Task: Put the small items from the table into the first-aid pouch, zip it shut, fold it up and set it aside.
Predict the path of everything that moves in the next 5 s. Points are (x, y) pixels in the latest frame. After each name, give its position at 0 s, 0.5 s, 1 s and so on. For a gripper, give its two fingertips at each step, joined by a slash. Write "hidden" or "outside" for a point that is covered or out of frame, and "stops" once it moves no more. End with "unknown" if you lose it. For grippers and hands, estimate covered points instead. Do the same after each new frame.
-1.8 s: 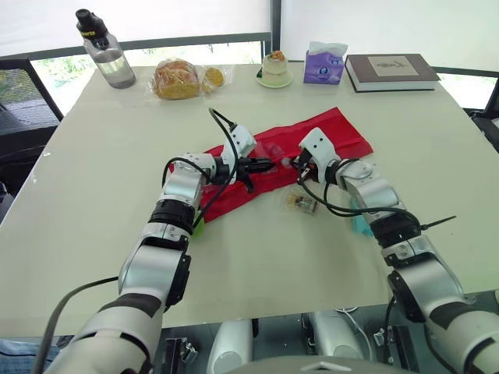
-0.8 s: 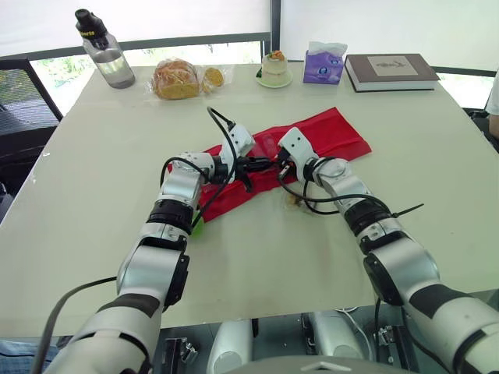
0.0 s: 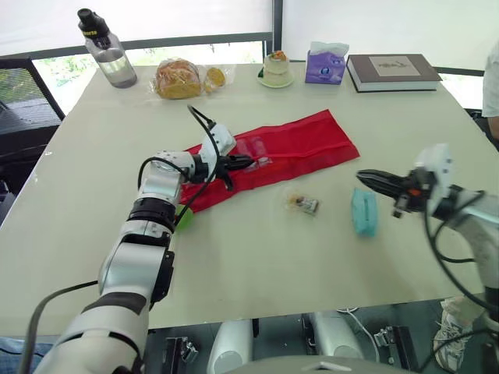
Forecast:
red first-aid pouch: (263, 158) (259, 158) (258, 158) (259, 158) (261, 158) (261, 159) (261, 160) (262, 160) (263, 160) (267, 164) (271, 169)
white bandage roll: (258, 147) (255, 148) (253, 148) (253, 148) (256, 148) (257, 149) (258, 150) (259, 150) (260, 150) (266, 153) (272, 156)
small clear-wrapped packet: (302, 203) (302, 203) (302, 203) (303, 203) (303, 202) (299, 197) (298, 196) (302, 200) (304, 198) (302, 189) (300, 181)
green ring zipper pull: (178, 217) (172, 216) (168, 215) (168, 215) (168, 215) (168, 215) (168, 215) (169, 215) (169, 216) (176, 225) (183, 234)
left gripper: (254, 160)/(254, 163) (251, 161)/(251, 164) (249, 162)/(249, 165) (251, 163)/(251, 166) (254, 162)/(254, 165) (256, 164)/(256, 167) (257, 165)/(257, 169) (257, 166)/(257, 169) (258, 165)/(258, 168) (266, 169)/(266, 173) (274, 174)/(274, 177)
right gripper: (356, 173)/(356, 176) (434, 157)/(427, 184) (447, 159)/(435, 198) (367, 184)/(355, 217) (320, 192)/(309, 215) (311, 200)/(309, 204) (315, 194)/(309, 204) (321, 194)/(308, 212) (313, 196)/(304, 206) (310, 186)/(303, 195) (307, 177)/(302, 184)

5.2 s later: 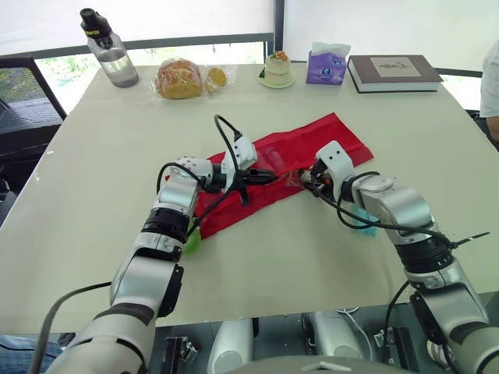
red first-aid pouch: (273, 171) (280, 177) (284, 181) (284, 181) (283, 179) (281, 177) (275, 177) (258, 175) (248, 172) stops
white bandage roll: (274, 157) (279, 162) (281, 165) (280, 166) (278, 165) (276, 164) (270, 164) (252, 164) (244, 160) hidden hidden
small clear-wrapped packet: (299, 178) (298, 172) (296, 168) (294, 165) (292, 163) (289, 161) (283, 160) (266, 162) (257, 159) hidden hidden
green ring zipper pull: (186, 238) (194, 248) (199, 254) (199, 253) (198, 251) (197, 249) (189, 246) (160, 233) (147, 220) (140, 213) (141, 213)
left gripper: (278, 175)/(278, 178) (286, 182)/(286, 185) (290, 185)/(290, 188) (288, 184)/(288, 187) (286, 182)/(286, 185) (283, 181)/(283, 184) (274, 180)/(274, 183) (247, 178)/(248, 183) (235, 167)/(241, 185) (262, 155)/(268, 183) (298, 152)/(307, 180)
right gripper: (306, 173)/(302, 179) (303, 173)/(300, 179) (307, 169)/(299, 180) (307, 167)/(298, 179) (303, 166)/(297, 174) (303, 168)/(300, 172) (325, 177)/(320, 182) (372, 180)/(354, 196) (395, 174)/(372, 200) (405, 174)/(378, 204) (413, 175)/(383, 203)

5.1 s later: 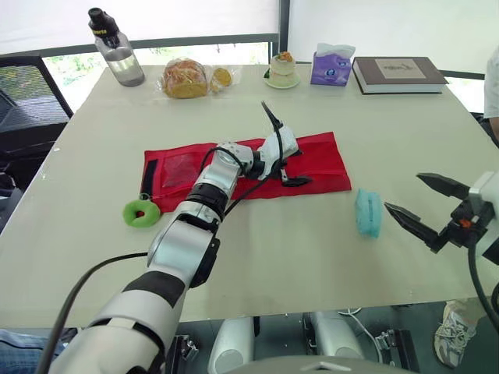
red first-aid pouch: (246, 171) (248, 171) (248, 171) (248, 171) (250, 170) (253, 170) (255, 169) (259, 169) (261, 171) (273, 175) (276, 178)
teal soft pack: (369, 213) (370, 213) (370, 213) (370, 213) (370, 213) (370, 213) (370, 211) (355, 199) (346, 192) (343, 161) (347, 161)
green ring zipper pull: (141, 213) (143, 213) (143, 213) (143, 213) (145, 212) (147, 212) (148, 212) (150, 211) (151, 210) (163, 210) (168, 211)
left gripper: (303, 153)/(313, 180) (306, 160)/(313, 178) (310, 164)/(311, 168) (312, 164)/(313, 167) (315, 161)/(315, 165) (319, 161)/(320, 164) (322, 161)/(322, 164) (325, 161)/(325, 164) (330, 164)/(330, 168) (348, 171)/(348, 175) (350, 171)/(350, 175)
right gripper: (416, 175)/(384, 203) (425, 178)/(391, 206) (441, 182)/(404, 206) (481, 204)/(445, 236) (447, 220)/(412, 241) (407, 221)/(376, 235) (383, 220)/(367, 226) (366, 211)/(359, 215) (358, 201)/(352, 206) (350, 164)/(345, 169) (355, 176)/(334, 192)

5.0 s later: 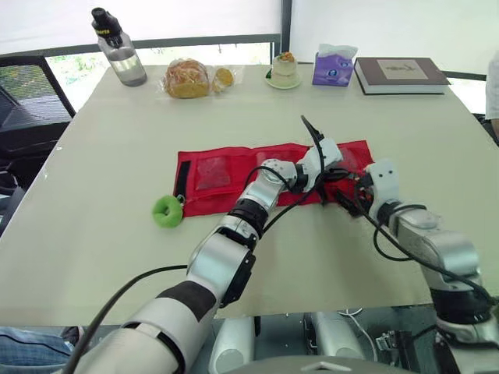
red first-aid pouch: (276, 178) (276, 178) (276, 177) (277, 178) (291, 180) (311, 183) (332, 186) (342, 188) (345, 188) (347, 189) (358, 187)
white bandage roll: hidden hidden (273, 168) (276, 168) (290, 169) (310, 171) (330, 173) (339, 174) (342, 175) (345, 175) (355, 175)
small clear-wrapped packet: hidden hidden (287, 166) (290, 166) (304, 167) (324, 169) (344, 171) (354, 172) (357, 173) (360, 174) (370, 173)
teal soft pack: (347, 161) (344, 161) (341, 161) (344, 161) (357, 162) (377, 164) (397, 165) (406, 165) (407, 165) (410, 164) (421, 165)
green ring zipper pull: (168, 211) (165, 213) (165, 213) (166, 214) (181, 216) (204, 219) (228, 222) (241, 226) (248, 229) (251, 227) (262, 226)
left gripper: (350, 171)/(350, 175) (346, 163)/(356, 185) (303, 158)/(313, 191) (272, 159)/(278, 196) (260, 163)/(269, 197) (244, 167)/(259, 195) (229, 172)/(248, 192) (240, 181)/(255, 193) (269, 192)/(272, 197) (270, 193)/(271, 196) (280, 192)/(280, 195)
right gripper: (355, 176)/(334, 192) (384, 185)/(358, 195) (391, 189)/(364, 195) (384, 190)/(371, 194) (385, 184)/(376, 193) (391, 174)/(375, 192) (396, 164)/(375, 191) (384, 159)/(361, 190) (361, 156)/(339, 189) (354, 156)/(331, 191) (331, 175)/(312, 210)

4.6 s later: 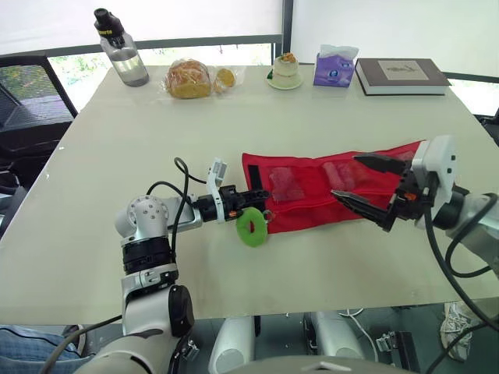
red first-aid pouch: (348, 189) (361, 186) (374, 184) (379, 184) (371, 185) (363, 186) (341, 186) (299, 182) (294, 182) (285, 182) (278, 183)
white bandage roll: (345, 175) (357, 174) (369, 174) (374, 173) (366, 173) (359, 174) (337, 174) (298, 172) (292, 173) (283, 173) (277, 173)
small clear-wrapped packet: (360, 174) (373, 173) (385, 172) (389, 171) (381, 171) (373, 171) (352, 172) (312, 172) (306, 172) (298, 172) (292, 171)
teal soft pack: (410, 164) (423, 165) (437, 166) (441, 166) (434, 165) (426, 165) (405, 166) (369, 168) (363, 169) (354, 167) (347, 165)
green ring zipper pull: (252, 227) (264, 225) (276, 224) (296, 218) (327, 206) (357, 195) (394, 187) (428, 188) (429, 187) (417, 190) (408, 192)
left gripper: (269, 192)/(270, 196) (282, 192)/(283, 195) (295, 191)/(296, 194) (300, 191)/(300, 195) (290, 193)/(291, 196) (281, 194)/(281, 197) (255, 194)/(255, 197) (214, 189)/(214, 192) (207, 188)/(207, 192) (199, 188)/(199, 191) (197, 182)/(198, 188)
right gripper: (353, 157)/(331, 192) (325, 180)/(308, 215) (297, 203)/(285, 238) (292, 213)/(284, 244) (323, 203)/(316, 223) (354, 192)/(349, 202) (390, 185)/(385, 188) (423, 187)/(419, 190) (432, 184)/(427, 187) (445, 182)/(439, 185) (449, 184)/(439, 185)

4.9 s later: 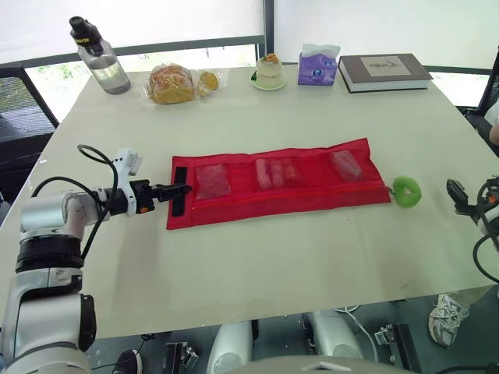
red first-aid pouch: (278, 183) (280, 183) (280, 182) (279, 182) (278, 182) (283, 184) (283, 189) (281, 194) stops
white bandage roll: (277, 173) (280, 172) (281, 171) (279, 172) (278, 172) (283, 172) (298, 177) (311, 183) hidden hidden hidden
green ring zipper pull: (406, 192) (414, 193) (418, 194) (415, 193) (412, 190) (408, 182) (367, 171) (322, 164) (296, 176) (286, 181) (288, 181)
left gripper: (192, 187)/(192, 190) (218, 163)/(225, 181) (259, 152)/(262, 189) (282, 157)/(279, 203) (287, 158)/(283, 204) (285, 146)/(285, 190) (280, 143)/(283, 185) (272, 144)/(279, 183) (252, 148)/(265, 181) (207, 179)/(226, 195) (207, 200)/(214, 206)
right gripper: (455, 181)/(448, 182) (425, 198)/(407, 197) (385, 210)/(373, 210) (373, 187)/(368, 193) (370, 175)/(368, 184) (374, 184)/(371, 189) (354, 190)/(350, 193) (330, 192)/(324, 199) (321, 186)/(309, 214) (334, 165)/(318, 202) (332, 151)/(318, 194)

